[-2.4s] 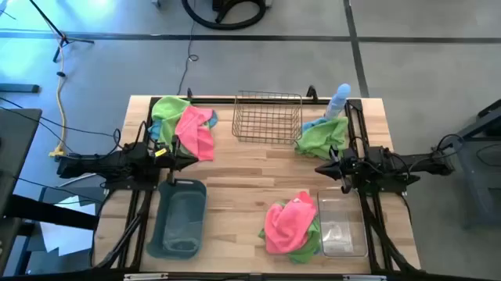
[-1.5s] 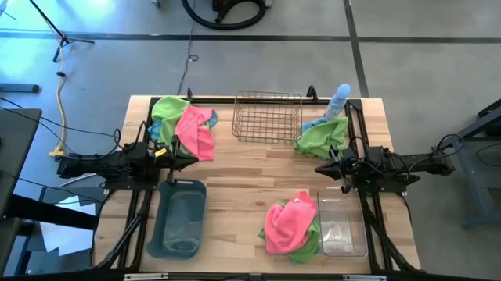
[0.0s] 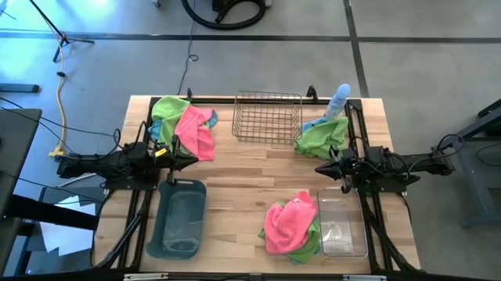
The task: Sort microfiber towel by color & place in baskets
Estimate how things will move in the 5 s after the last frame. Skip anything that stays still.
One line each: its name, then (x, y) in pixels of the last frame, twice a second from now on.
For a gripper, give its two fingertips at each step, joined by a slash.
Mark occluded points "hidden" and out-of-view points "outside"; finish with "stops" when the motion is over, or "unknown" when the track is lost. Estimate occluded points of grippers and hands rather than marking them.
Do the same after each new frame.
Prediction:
robot's left gripper: (198, 161)/(198, 161) (198, 161)/(198, 161) (198, 161)/(198, 161) (198, 161)/(198, 161) (198, 161)/(198, 161) (198, 161)/(198, 161) (198, 161)/(198, 161) (196, 142)/(196, 143) (187, 106)/(196, 113) (183, 118)/(193, 123) (184, 125)/(193, 130)

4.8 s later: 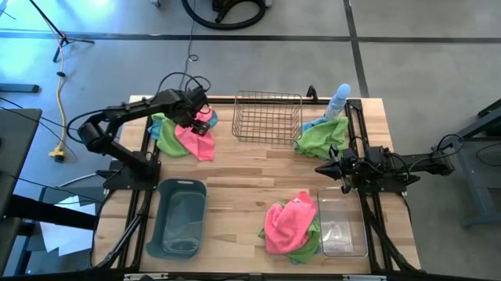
pink microfiber towel: (196, 133) (196, 133) (197, 129) (198, 122) (202, 119) (199, 142) (194, 178) (185, 205) (167, 218) (172, 215) (174, 217)
robot's left gripper: (187, 125)/(196, 130) (186, 126)/(194, 131) (187, 128)/(187, 128) (187, 90)/(187, 90) (192, 79)/(192, 79) (183, 125)/(183, 125) (188, 164)/(188, 164) (168, 199)/(168, 199) (156, 209)/(156, 209) (158, 217)/(158, 217) (177, 211)/(177, 211)

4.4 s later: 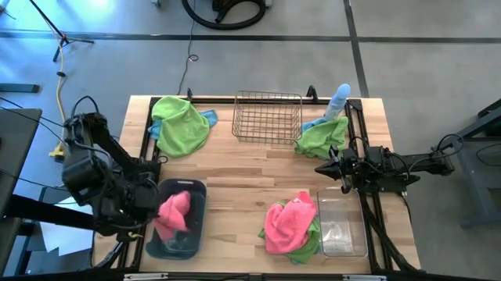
robot's left gripper: (158, 215)/(158, 215) (173, 210)/(173, 210) (182, 218)/(182, 218) (183, 211)/(182, 216) (180, 210)/(177, 225) (177, 209)/(171, 225) (201, 185)/(198, 205) (238, 166)/(237, 186) (250, 125)/(255, 139) (248, 124)/(254, 135) (232, 109)/(238, 120)
robot's right gripper: (315, 170)/(315, 170) (315, 170)/(315, 170) (315, 170)/(315, 170) (315, 170)/(315, 170) (315, 170)/(315, 170) (315, 170)/(315, 170) (315, 170)/(315, 170) (315, 170)/(315, 170) (315, 170)/(315, 170) (315, 170)/(315, 170) (332, 143)/(332, 143)

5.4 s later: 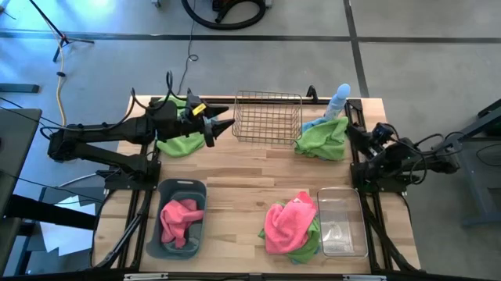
pink microfiber towel: (289, 224) (289, 224) (289, 224) (289, 224) (289, 224) (289, 224) (289, 224) (289, 225) (287, 217) (279, 176) (250, 172)
robot's left gripper: (229, 109)/(234, 120) (228, 112)/(233, 124) (219, 112)/(224, 124) (217, 114)/(223, 126) (219, 124)/(223, 137) (234, 138)/(234, 153) (235, 140)/(235, 153) (234, 137)/(236, 149) (234, 134)/(236, 147) (234, 124)/(234, 141) (235, 142)/(233, 161)
robot's right gripper: (348, 125)/(348, 125) (325, 119)/(325, 119) (302, 140)/(304, 129) (294, 192)/(291, 178) (292, 216)/(289, 201) (289, 221)/(290, 206) (289, 219)/(289, 204) (290, 217)/(290, 210) (292, 210)/(292, 210) (287, 176)/(287, 175) (254, 154)/(254, 154)

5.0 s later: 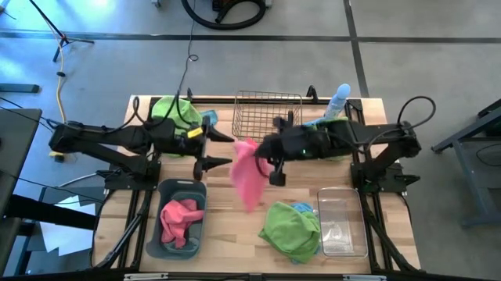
pink microfiber towel: (250, 172) (250, 160) (248, 163) (247, 160) (213, 160) (184, 170) (174, 195) (178, 217) (180, 230) stops
robot's left gripper: (235, 142)/(233, 161) (247, 142)/(247, 160) (247, 150)/(247, 155) (244, 146)/(244, 147) (213, 145)/(213, 145) (180, 154)/(180, 154) (168, 185)/(168, 185) (182, 216)/(182, 216) (187, 222)/(187, 222) (187, 220)/(187, 220) (186, 217)/(186, 217)
robot's right gripper: (254, 154)/(254, 154) (245, 155)/(245, 155) (245, 154)/(245, 154) (248, 149)/(250, 138) (277, 150)/(281, 132) (293, 148)/(299, 131) (297, 151)/(304, 136) (293, 151)/(301, 136) stops

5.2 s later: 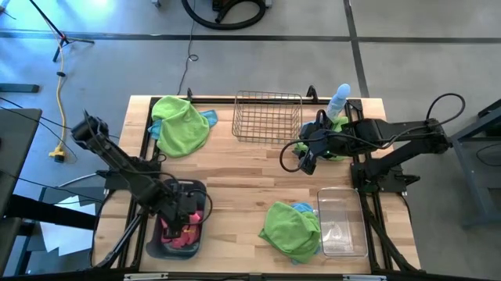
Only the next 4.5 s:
robot's left gripper: (184, 216)/(184, 216) (184, 219)/(184, 220) (188, 219)/(188, 226) (185, 217)/(184, 231) (193, 195)/(194, 207) (206, 138)/(214, 148) (185, 105)/(196, 112) (172, 97)/(184, 101) (168, 111)/(179, 114) (172, 115)/(184, 118)
robot's right gripper: (293, 151)/(300, 136) (293, 151)/(300, 136) (293, 151)/(300, 136) (293, 151)/(300, 136) (293, 152)/(300, 136) (293, 151)/(300, 136) (290, 141)/(299, 127) (291, 125)/(303, 116) (299, 114)/(310, 103) (298, 106)/(308, 95)

